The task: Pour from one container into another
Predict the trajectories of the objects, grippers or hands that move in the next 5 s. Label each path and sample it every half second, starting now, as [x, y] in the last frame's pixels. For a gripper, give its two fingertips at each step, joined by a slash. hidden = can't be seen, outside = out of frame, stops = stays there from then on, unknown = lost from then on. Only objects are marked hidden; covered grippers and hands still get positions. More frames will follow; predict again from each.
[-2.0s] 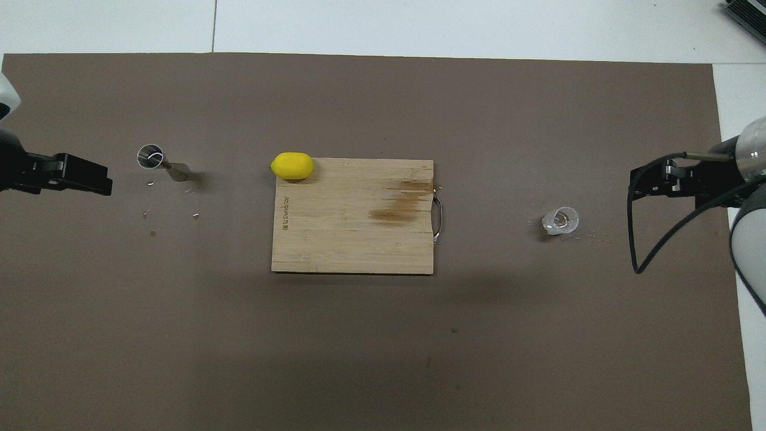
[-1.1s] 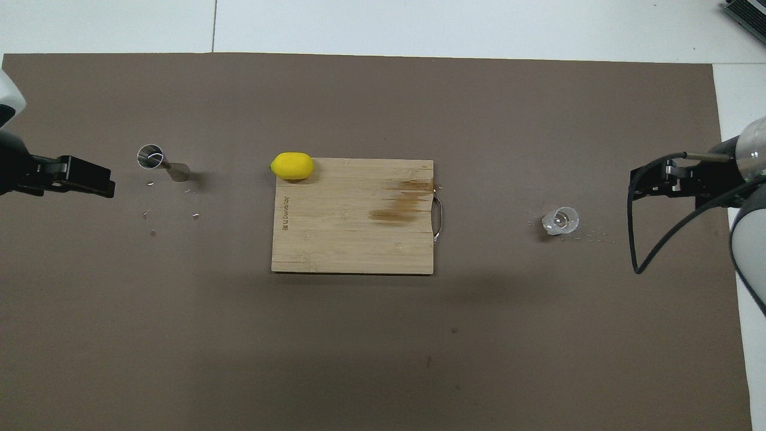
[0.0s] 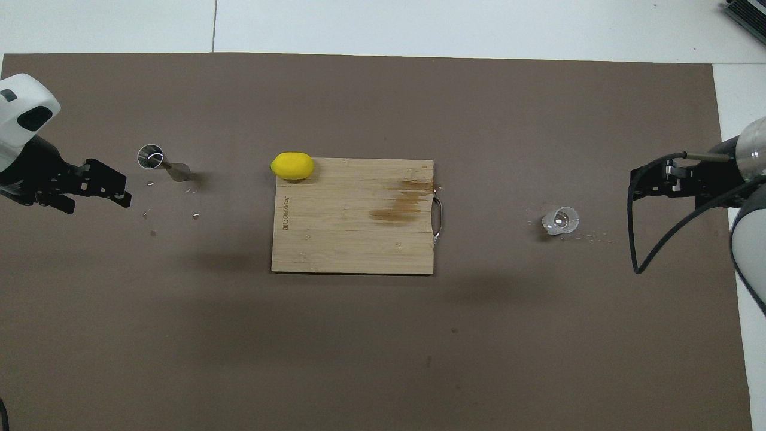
robot's left gripper: [124, 200]/[71, 206] [110, 186]/[74, 218] [112, 172]/[94, 219] [114, 165]/[112, 212] [108, 152]/[120, 191] [117, 144]/[130, 183] [127, 139]/[142, 178] [139, 134]/[154, 174] [145, 135]/[160, 174] [147, 137]/[160, 171] [148, 139]/[160, 168]

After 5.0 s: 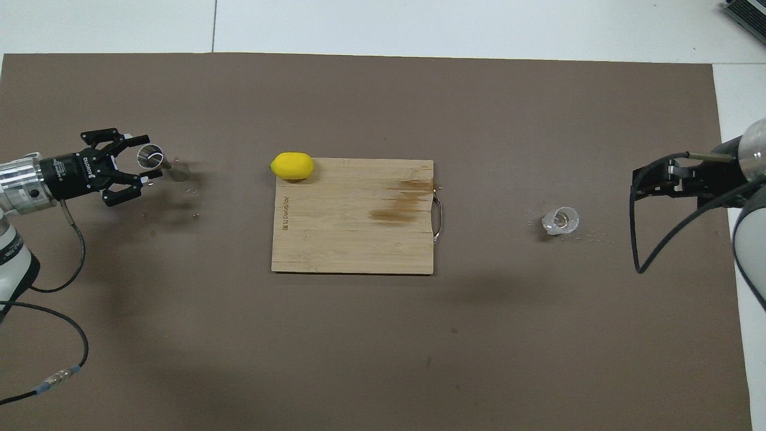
metal jigger: [163, 163] [167, 158] [186, 148] [256, 141] [328, 148] [383, 164] [404, 181] [408, 191] [408, 197] stops
robot's left gripper: [147, 138]/[159, 170] [152, 143]/[160, 163] [177, 127]/[184, 149] [251, 120]/[255, 146] [327, 129]/[330, 155] [387, 145]/[394, 170] [406, 165]/[413, 188] [408, 176]/[416, 199] [403, 170]/[415, 204] [399, 160]/[414, 204] [374, 151]/[382, 200]
robot's right gripper: [699, 202]/[636, 193] [699, 202]/[636, 193] [700, 202]/[637, 193] [706, 203]/[643, 192] [708, 203]/[645, 192] [698, 210]/[640, 184] [669, 204]/[631, 158] [637, 205]/[619, 156] [611, 212]/[602, 167] [598, 223]/[590, 180] [591, 230]/[584, 188]

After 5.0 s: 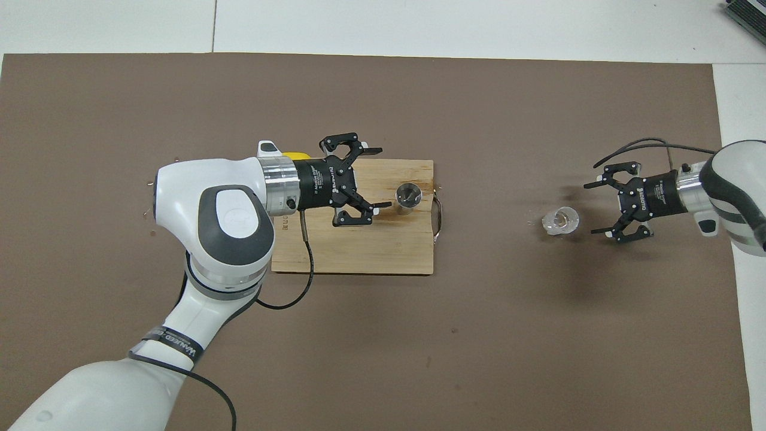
small clear glass: [560, 221] [560, 221] [560, 221] [560, 226] [563, 223] [556, 206] [533, 183] [501, 170] [469, 169] [440, 169] [431, 176]
robot's left gripper: [379, 150]/[387, 200] [299, 140]/[293, 189] [201, 115]/[183, 162] [159, 121]/[126, 160] [137, 160]/[87, 179] [136, 193]/[76, 197] [110, 207]/[45, 208] stops
robot's right gripper: [592, 229]/[585, 188] [577, 239]/[571, 198] [567, 247]/[560, 207] [563, 248]/[556, 210] [561, 235]/[558, 214] [558, 217]/[556, 194] [533, 197]/[531, 173] [505, 186]/[504, 161] [473, 186]/[473, 161] [447, 184]/[446, 159] [444, 188]/[441, 163]

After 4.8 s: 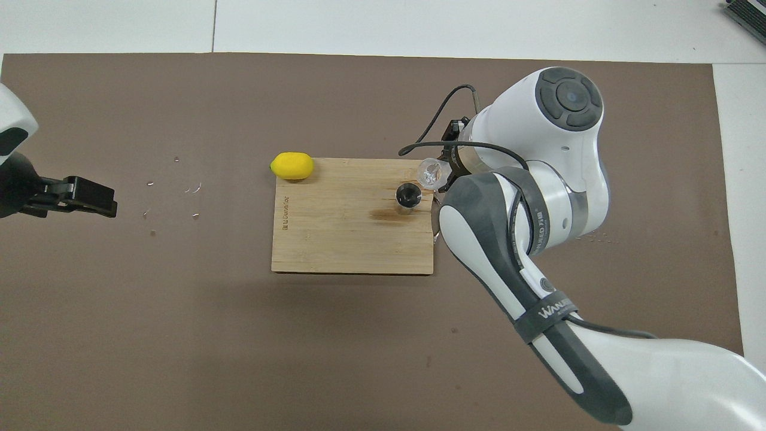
small clear glass: [432, 174] [430, 179] [428, 184] [427, 189] [426, 190] hidden hidden [424, 189] [432, 181] [458, 167] [498, 175]
robot's right gripper: [444, 187]/[442, 162] [445, 189]/[441, 164] [444, 190]/[438, 165] [447, 191]/[440, 166] [448, 192]/[439, 168] [446, 194]/[436, 170] [447, 193]/[437, 169] [443, 195]/[435, 170] [446, 193]/[441, 168] [460, 185]/[459, 160] [506, 185]/[506, 162]

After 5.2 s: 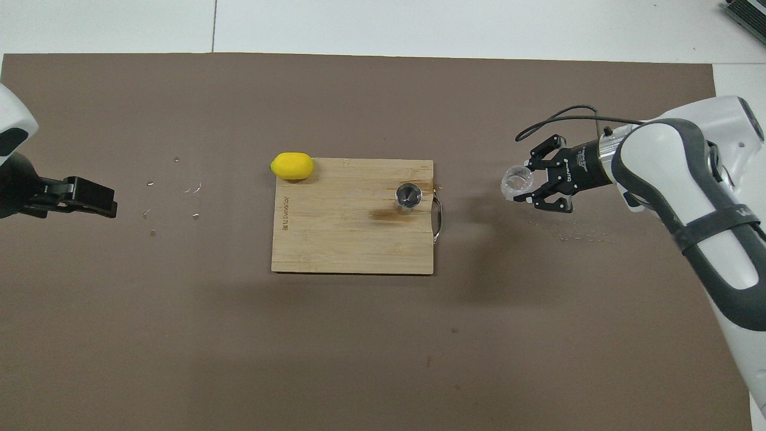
small clear glass: [517, 182] [545, 202] [544, 218] stops
robot's right gripper: [516, 197]/[514, 174] [542, 214]/[540, 192] [542, 229]/[540, 207] [543, 233]/[541, 209] [562, 240]/[557, 199] [607, 250]/[584, 211] [609, 242]/[568, 219] [640, 218]/[588, 204] [694, 192]/[631, 177] [727, 198]/[661, 184] [714, 207]/[647, 198]

